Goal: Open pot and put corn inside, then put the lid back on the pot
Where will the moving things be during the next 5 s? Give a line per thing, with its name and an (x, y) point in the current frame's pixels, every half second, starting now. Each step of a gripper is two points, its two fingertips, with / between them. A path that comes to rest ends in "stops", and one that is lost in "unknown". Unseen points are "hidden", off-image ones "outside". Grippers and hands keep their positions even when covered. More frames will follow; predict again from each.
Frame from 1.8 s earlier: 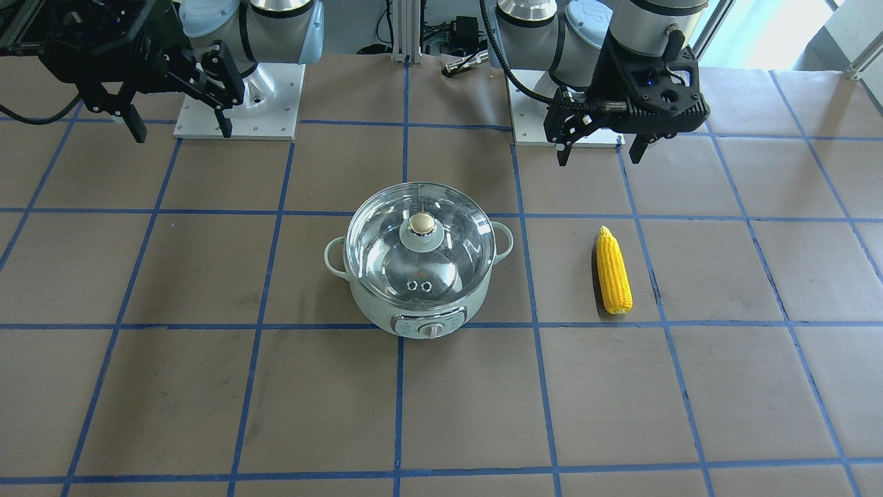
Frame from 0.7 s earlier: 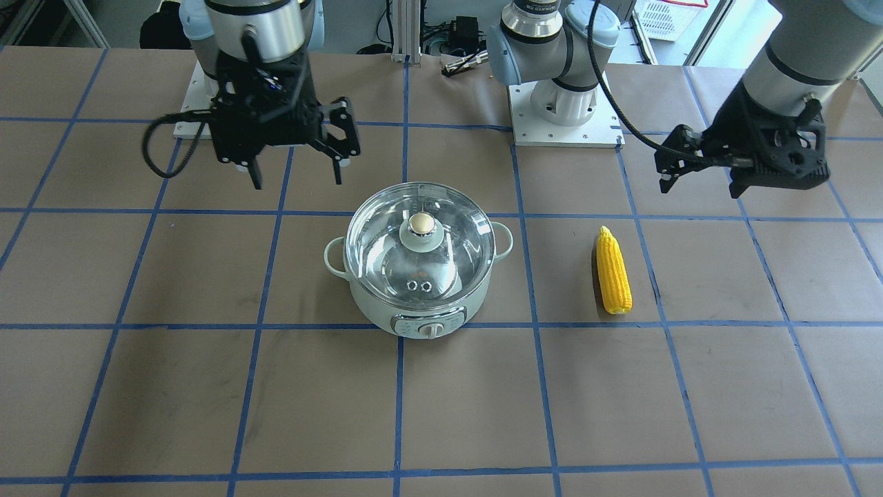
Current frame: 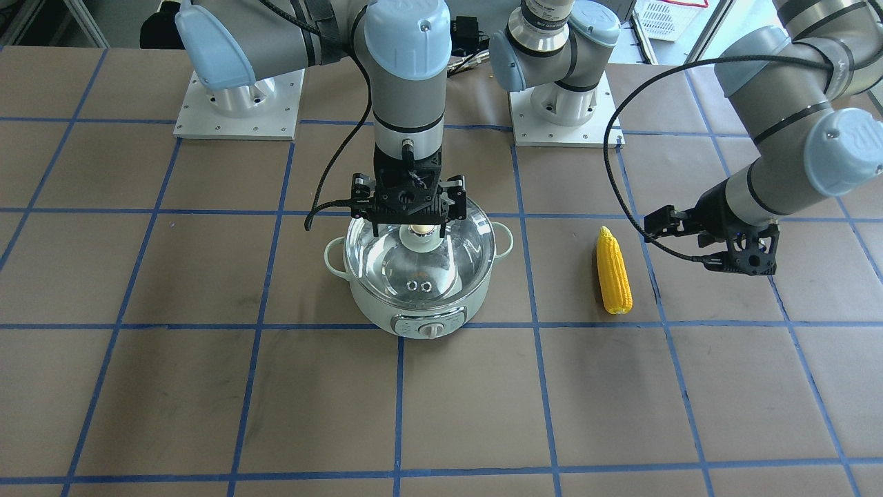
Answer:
glass pot lid: (419, 243) (419, 243) (419, 243) (416, 243) (344, 244) (273, 245) (204, 246) (157, 243) (111, 241) (83, 240) (85, 240)
yellow corn cob: (613, 271) (613, 271) (613, 271) (613, 270) (617, 261) (621, 252) (619, 244) (558, 236) (497, 228) (452, 228) (433, 239)
robot's left gripper: (699, 240)/(649, 236) (662, 256)/(618, 252) (648, 272)/(608, 268) (641, 277)/(602, 273) (636, 277)/(600, 275) (626, 274)/(608, 273) (632, 248)/(612, 250) (574, 247)/(556, 249) (501, 234)/(482, 235) (450, 228)/(431, 227) (438, 242)/(420, 242)
robot's right gripper: (437, 240)/(376, 238) (440, 241)/(382, 238) (446, 241)/(390, 238) (437, 243)/(399, 241) (436, 243)/(406, 243) (398, 225)/(363, 227) (201, 230)/(160, 235) (86, 224)/(42, 229) stops

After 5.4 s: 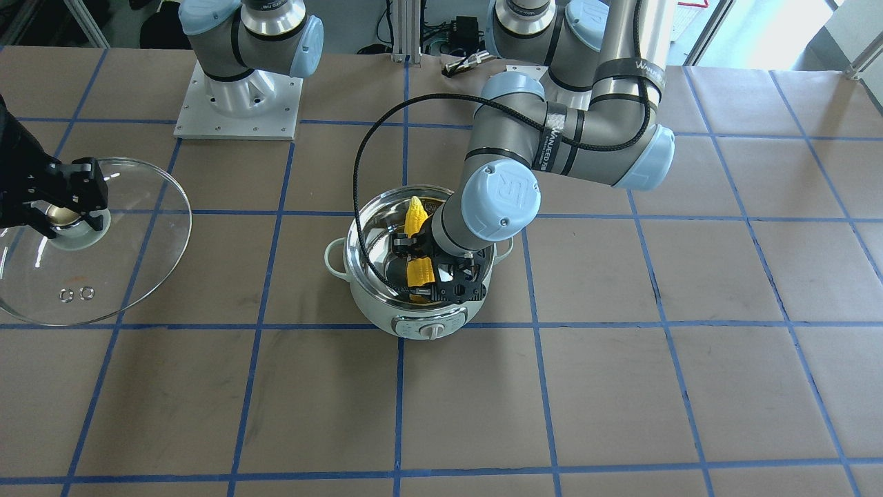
glass pot lid: (86, 240) (120, 236) (154, 232) (244, 232) (374, 235) (396, 241) (419, 246) stops
robot's left gripper: (429, 256)/(412, 256) (443, 261)/(396, 264) (490, 258)/(437, 263) (594, 247)/(532, 248) (667, 214)/(595, 216) (663, 200)/(591, 200) (638, 191)/(571, 188) stops
robot's right gripper: (90, 224)/(46, 230) (96, 223)/(52, 229) (129, 217)/(86, 222) (257, 216)/(217, 217) (395, 222)/(361, 227) (437, 237)/(406, 242) stops

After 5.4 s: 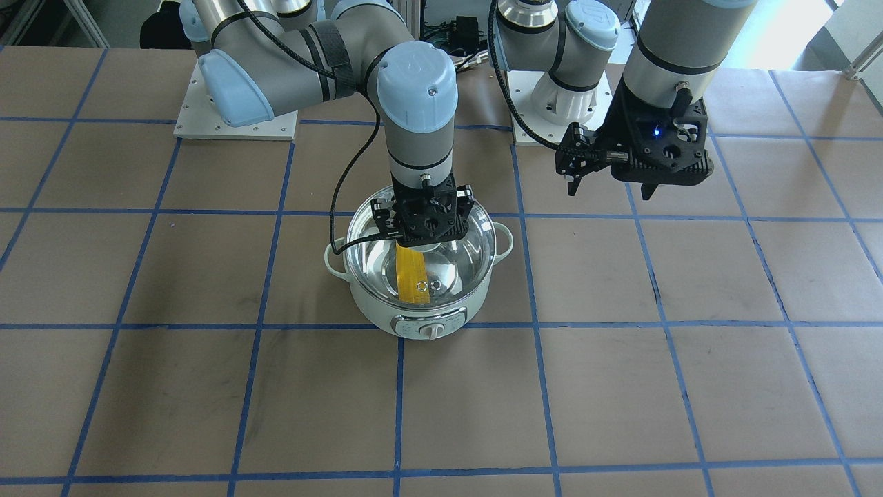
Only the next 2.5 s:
robot's right gripper: (442, 239)/(403, 244) (441, 235)/(382, 244) (333, 192)/(262, 204) (290, 128)/(212, 138) (287, 141)/(206, 152) (285, 155)/(202, 166)

